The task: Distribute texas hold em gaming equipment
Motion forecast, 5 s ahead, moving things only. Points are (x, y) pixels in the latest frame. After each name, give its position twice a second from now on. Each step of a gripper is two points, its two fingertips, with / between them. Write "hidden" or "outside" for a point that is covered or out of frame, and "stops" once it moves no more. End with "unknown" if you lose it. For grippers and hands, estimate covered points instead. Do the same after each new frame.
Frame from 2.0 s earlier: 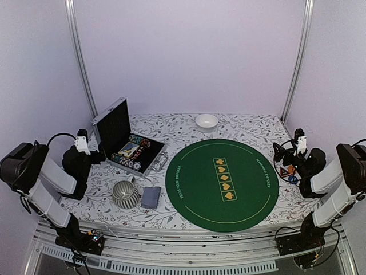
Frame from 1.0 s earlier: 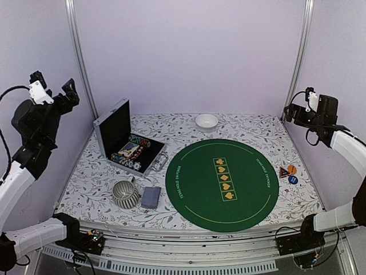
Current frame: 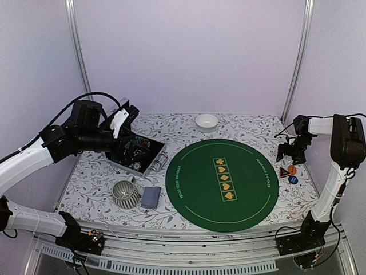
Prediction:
clear round dealer button: (287, 163) (287, 163) (288, 164) (283, 157) (277, 150) (266, 146) (222, 166) (185, 183) stops
robot's left gripper: (137, 137)/(150, 152) (136, 141)/(149, 157) (136, 139)/(149, 156) (135, 139)/(147, 156) (135, 139)/(147, 156) (136, 141)/(148, 158) (132, 141)/(146, 158) (129, 138)/(144, 155) (129, 139)/(144, 155) (126, 137)/(141, 154) (126, 137)/(141, 154)
robot's right gripper: (277, 160)/(293, 164) (280, 162)/(294, 164) (282, 165)/(297, 167) (283, 165)/(295, 167) (280, 160)/(290, 161) (261, 141)/(272, 141) (194, 169)/(205, 164) (183, 184)/(193, 178) (176, 188)/(194, 178) (248, 150)/(269, 150) (293, 160)/(308, 164)

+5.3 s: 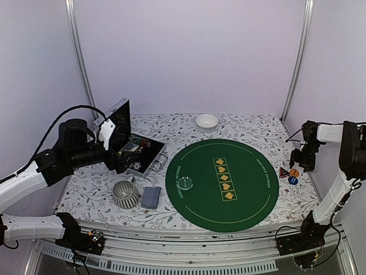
robot's right gripper: (292, 167)/(304, 171) (291, 172)/(305, 177) (289, 181)/(302, 185) (288, 180)/(297, 182) (292, 178)/(298, 180) (289, 176)/(301, 179) (289, 179)/(299, 181) stops

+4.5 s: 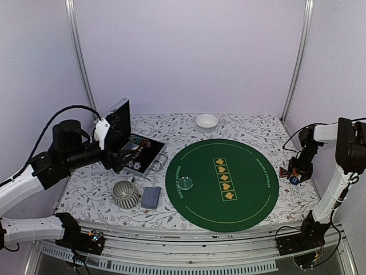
blue small blind button: (294, 180) (293, 180) (293, 180) (292, 179) (293, 178) (293, 178) (284, 176) (256, 176) (237, 200) (230, 216) (231, 218)
robot's right gripper: (289, 179)/(300, 182) (289, 180)/(298, 182) (289, 181)/(298, 183) (290, 180)/(301, 183) (289, 180)/(298, 182) (291, 178)/(295, 180) (291, 176)/(291, 176) (258, 164)/(258, 164) (228, 208)/(228, 208) (229, 221)/(230, 221) (228, 211)/(242, 210)

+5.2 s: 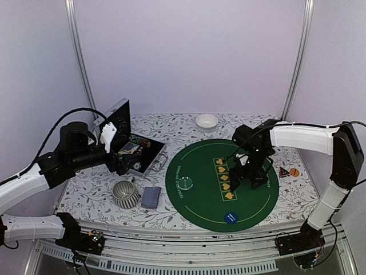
orange big blind button: (295, 172) (295, 172) (295, 172) (295, 173) (296, 175) (297, 175) (297, 176) (296, 177) (294, 167) (292, 152) (292, 152)
robot's right gripper: (234, 190)/(253, 188) (288, 157)/(304, 162) (289, 167)/(302, 172) (291, 170)/(301, 173) (293, 172)/(301, 175) (293, 173)/(303, 177) (291, 173)/(301, 176) (292, 173)/(300, 176) (294, 171)/(302, 174) (290, 160)/(299, 162) (288, 149)/(300, 152)

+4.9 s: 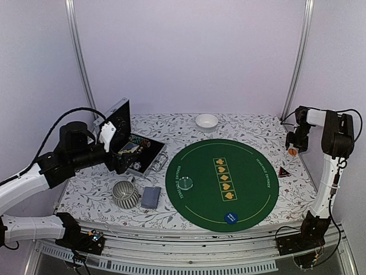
orange big blind button: (292, 152) (292, 152) (292, 152) (293, 152) (294, 154) (293, 157) (291, 158) (289, 158) (292, 159) (295, 159) (297, 160)
robot's right gripper: (288, 149)/(299, 152) (287, 149)/(300, 152) (288, 151)/(298, 154) (290, 152)/(298, 154) (291, 153)/(298, 155) (288, 156)/(295, 158) (284, 156)/(296, 158) (285, 156)/(301, 159) (290, 156)/(304, 160) (292, 157)/(304, 161) (293, 159)/(304, 163)

